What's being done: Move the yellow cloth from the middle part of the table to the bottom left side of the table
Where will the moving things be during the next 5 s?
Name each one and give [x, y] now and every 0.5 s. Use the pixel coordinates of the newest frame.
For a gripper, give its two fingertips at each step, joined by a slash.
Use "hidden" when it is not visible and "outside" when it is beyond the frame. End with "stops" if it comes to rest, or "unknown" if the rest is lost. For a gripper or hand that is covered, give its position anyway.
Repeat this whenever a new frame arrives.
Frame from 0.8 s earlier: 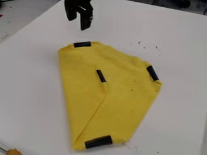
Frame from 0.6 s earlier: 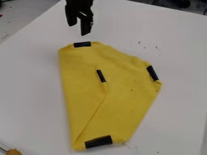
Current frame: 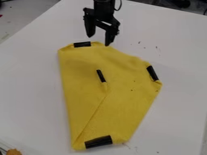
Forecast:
yellow cloth with black tape: [103, 89] [103, 89] [103, 89] [104, 89] [104, 89] [104, 89] [104, 89] [105, 89] [97, 88] [79, 90] [68, 89]
black robot gripper: [90, 37]/[107, 46] [90, 59]/[109, 67] [90, 75]/[111, 81] [97, 76]/[107, 79] [101, 76]/[104, 77] [96, 75]/[110, 79] [94, 77]/[109, 81] [94, 77]/[103, 79] [84, 70]/[88, 71] [57, 69]/[60, 69] [37, 73]/[44, 73]

